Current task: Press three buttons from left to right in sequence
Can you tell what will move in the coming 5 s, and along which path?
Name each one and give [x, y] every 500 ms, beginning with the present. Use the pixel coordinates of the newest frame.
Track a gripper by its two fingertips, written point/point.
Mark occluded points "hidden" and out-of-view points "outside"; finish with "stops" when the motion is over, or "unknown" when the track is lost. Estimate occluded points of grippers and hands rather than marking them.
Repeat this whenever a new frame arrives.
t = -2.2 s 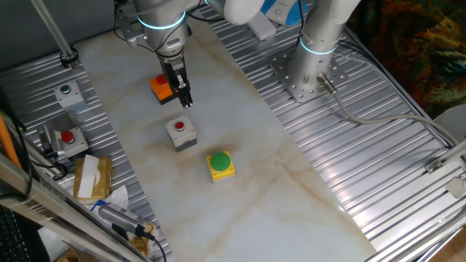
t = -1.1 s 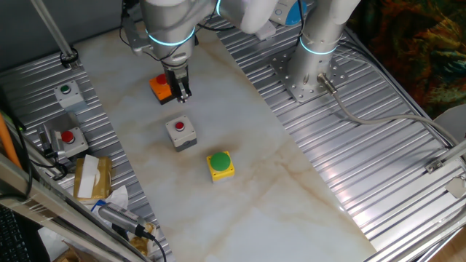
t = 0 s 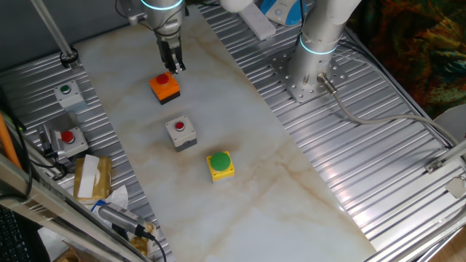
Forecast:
gripper: [174, 75]/[174, 75] [171, 78]/[171, 78] [162, 74]/[162, 74] [161, 77]/[161, 77] [162, 79]/[162, 79] [163, 79]/[163, 79] [164, 78]/[164, 78] [164, 80]/[164, 80] [163, 78]/[163, 78] [163, 78]/[163, 78] [165, 83]/[165, 83]

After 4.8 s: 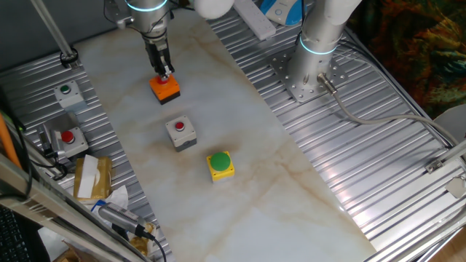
gripper: [164, 80]/[164, 80] [164, 87]/[164, 87] [161, 96]/[161, 96] [168, 102]/[168, 102] [172, 113]/[172, 113] [174, 117]/[173, 115] [177, 119]/[175, 115] [179, 123]/[177, 118] [179, 123]/[177, 118] [179, 124]/[177, 119] [180, 126]/[178, 121]

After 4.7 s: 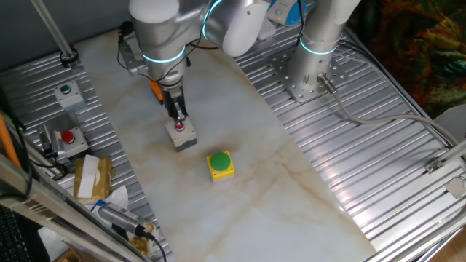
gripper: [179, 124]/[177, 119] [180, 127]/[178, 122] [182, 122]/[179, 116] [185, 126]/[178, 112] [191, 136]/[186, 125] [190, 138]/[188, 133] [189, 135]/[189, 135] [189, 135]/[189, 135] [189, 135]/[189, 135] [194, 144]/[193, 144] [205, 167]/[199, 157]

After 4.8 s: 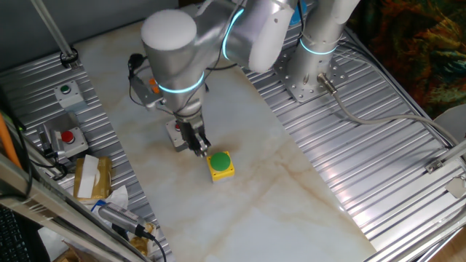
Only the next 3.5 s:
gripper: [201, 156]/[198, 153] [209, 175]/[201, 160] [218, 167]/[212, 158] [218, 162]/[218, 162] [222, 160]/[222, 160] [223, 160]/[223, 160] [226, 158]/[226, 158] [229, 152]/[229, 152]

